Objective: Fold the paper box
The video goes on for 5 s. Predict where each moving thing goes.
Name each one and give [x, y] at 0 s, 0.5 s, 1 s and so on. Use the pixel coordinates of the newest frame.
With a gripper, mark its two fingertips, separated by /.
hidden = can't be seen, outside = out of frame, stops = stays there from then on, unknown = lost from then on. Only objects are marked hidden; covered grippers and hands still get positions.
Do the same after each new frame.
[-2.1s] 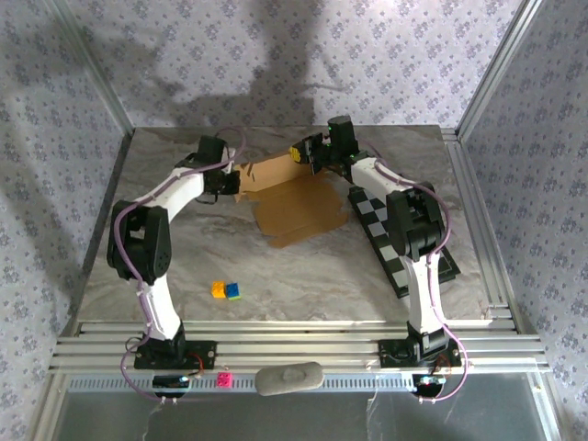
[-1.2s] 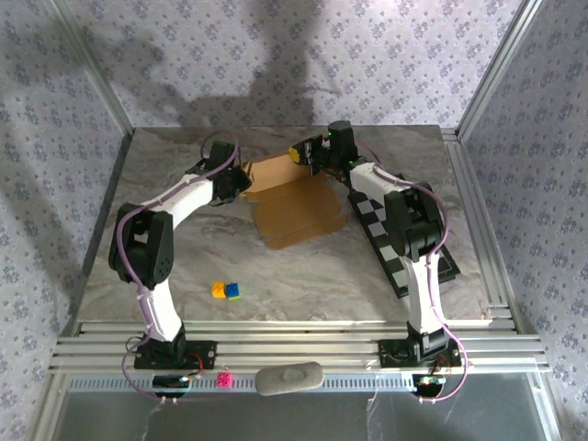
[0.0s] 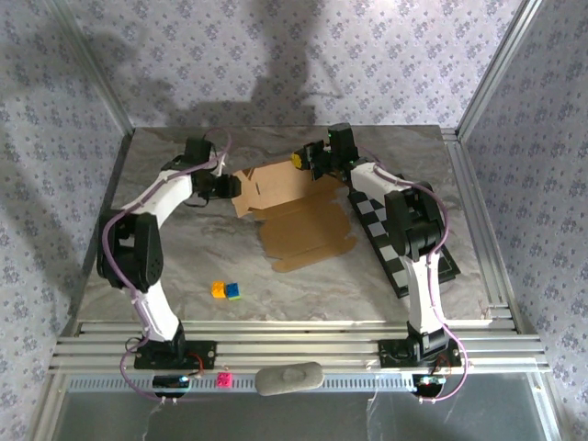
brown cardboard box: [295, 212] [294, 212] [295, 211] [296, 211] [295, 210] [293, 206] [295, 202] [301, 203] [307, 202] stops
robot's left gripper: [223, 192]/[238, 191] [227, 196]/[240, 193] [237, 188]/[243, 187] [242, 188]/[243, 188] [238, 188]/[239, 188] [206, 177]/[225, 168] [201, 196]/[207, 191] [240, 195]/[246, 194] [249, 202]/[260, 200] [252, 201]/[265, 199] [254, 200]/[269, 198]

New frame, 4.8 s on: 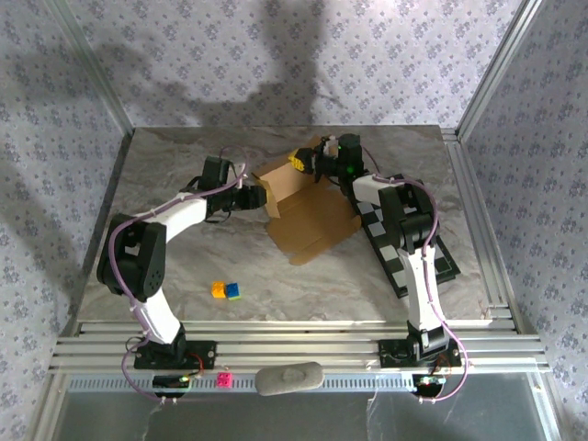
brown cardboard box: [307, 201] [308, 201] [307, 200] [307, 198] [305, 197] [304, 197] [302, 197] [294, 190] [284, 181] [289, 184] [294, 187]
robot's left gripper: [252, 200]/[266, 198] [256, 199]/[271, 198] [258, 194]/[272, 194] [256, 194]/[269, 194] [254, 190]/[264, 191] [253, 189]/[264, 189] [257, 186]/[258, 186] [246, 185]/[247, 185] [236, 167]/[237, 167] [253, 164]/[254, 164] [256, 178]/[257, 177]
robot's right gripper: [290, 157]/[290, 157] [290, 157]/[290, 157] [290, 156]/[290, 156] [290, 154]/[290, 155] [291, 156]/[291, 156] [295, 157]/[295, 157] [297, 157]/[297, 157] [313, 149]/[314, 161] [367, 116]/[372, 132] [348, 121]/[354, 137] [323, 119]/[328, 129]

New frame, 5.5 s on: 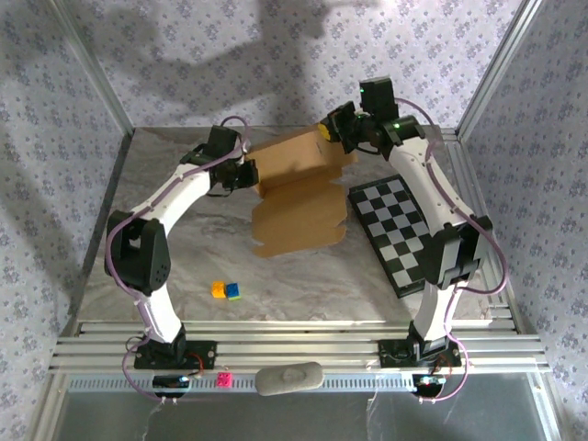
brown cardboard box: [300, 190] [300, 183] [301, 175] [299, 167] [297, 167] [296, 170] [293, 174] [294, 177] [294, 179] [290, 182] [287, 181]
robot's left gripper: [255, 179]/[256, 179] [255, 181]/[255, 180] [255, 176]/[256, 175] [252, 168]/[253, 168] [247, 156]/[248, 156] [247, 162]/[248, 162] [250, 158]/[251, 158] [248, 161]/[249, 161] [249, 160]/[250, 160] [243, 162]/[244, 162] [243, 164]/[244, 163]
robot's right gripper: [321, 128]/[321, 128] [314, 132]/[315, 132] [303, 127]/[303, 127] [334, 113]/[334, 128] [335, 145]/[343, 154] [332, 152]/[335, 154] [329, 152]/[329, 152] [315, 155]/[327, 154] [364, 120]/[380, 124] [344, 156]/[359, 149] [338, 145]/[349, 138]

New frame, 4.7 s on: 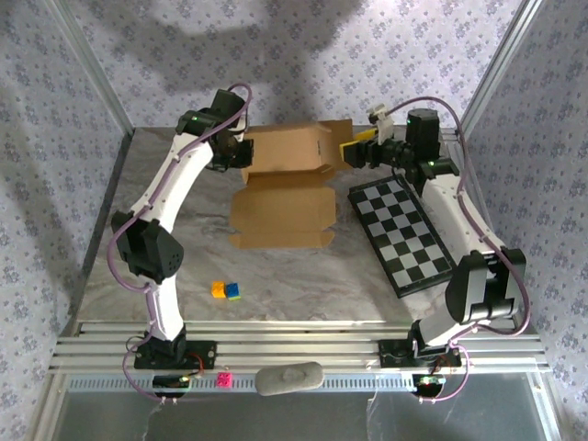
brown cardboard box: [288, 183] [287, 179] [285, 178] [285, 178] [286, 178] [282, 180] [277, 184] [283, 176] [286, 173] [283, 171] [280, 169]
robot's right gripper: [341, 148]/[355, 139] [333, 149]/[343, 142] [340, 141]/[354, 133] [328, 142]/[335, 138] [331, 142]/[335, 140] [329, 140]/[329, 140] [324, 142]/[324, 142] [334, 122]/[357, 118] [375, 102]/[383, 109] [329, 127]/[337, 133] [315, 137]/[323, 141]

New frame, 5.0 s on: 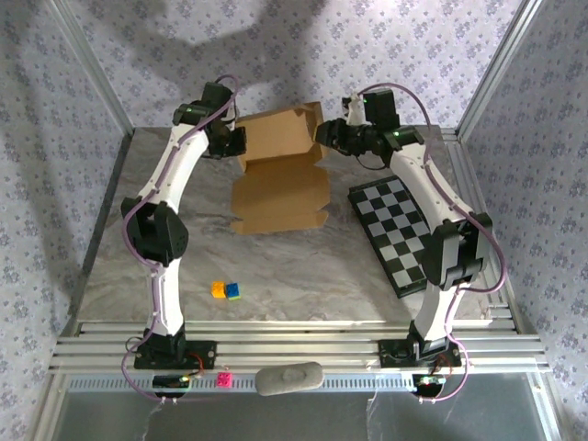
robot's right gripper: [315, 137]/[323, 141] [344, 122]/[353, 128] [338, 119]/[345, 124] [324, 132]/[331, 136] [316, 136]/[325, 139] [309, 135]/[321, 136] [317, 126]/[325, 125] [307, 134]/[315, 131] [304, 140]/[314, 135] stops

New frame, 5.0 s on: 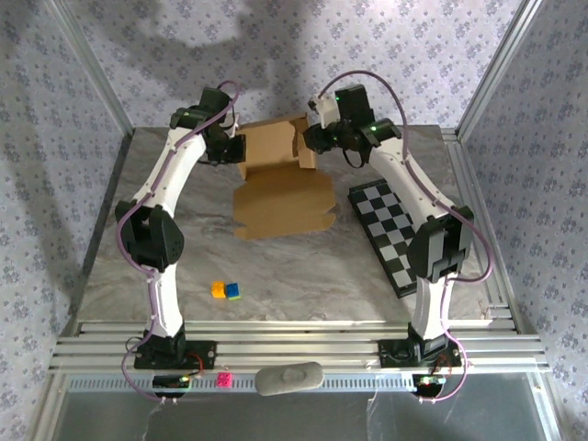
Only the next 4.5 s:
brown cardboard box: [281, 177] [281, 180] [281, 182] [280, 183] [281, 184] [284, 181] [287, 177] [288, 175] [289, 174] [291, 171]
robot's right gripper: [304, 138]/[310, 136] [308, 138]/[308, 138] [308, 140]/[309, 140] [305, 144]/[309, 143] [301, 148]/[309, 146] [302, 151]/[310, 149] [312, 141]/[312, 141] [313, 140]/[314, 140] [306, 146]/[313, 144] [305, 148]/[314, 147]

